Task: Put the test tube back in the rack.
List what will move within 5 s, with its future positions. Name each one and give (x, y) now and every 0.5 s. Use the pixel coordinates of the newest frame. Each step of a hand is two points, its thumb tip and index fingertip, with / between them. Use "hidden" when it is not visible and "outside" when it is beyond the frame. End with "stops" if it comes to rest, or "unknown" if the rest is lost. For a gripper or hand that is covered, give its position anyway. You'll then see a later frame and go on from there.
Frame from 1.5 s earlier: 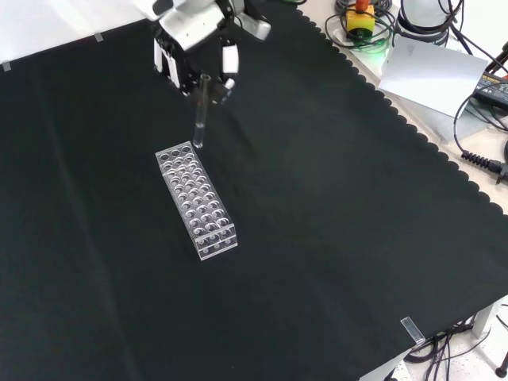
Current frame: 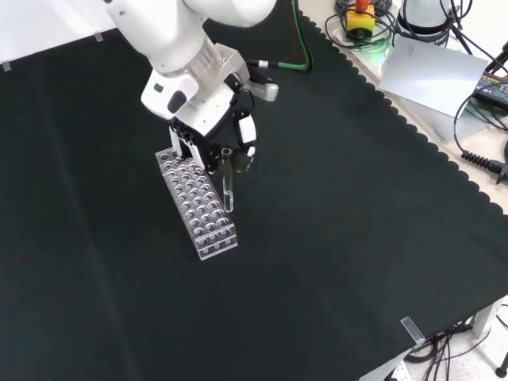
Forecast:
clear test tube: (227, 180) (225, 186) (223, 192) (221, 198) (222, 203) (224, 209) (225, 213) (225, 217) stops
white and black robot hand: (237, 167)/(219, 171) (235, 173)/(217, 178) (233, 179)/(215, 185) (231, 185)/(214, 192) (233, 193)/(216, 199) (234, 200)/(217, 207) (234, 206)/(219, 213) (234, 211)/(219, 218) (230, 215)/(200, 229) (222, 204)/(174, 232) (223, 187)/(173, 217)

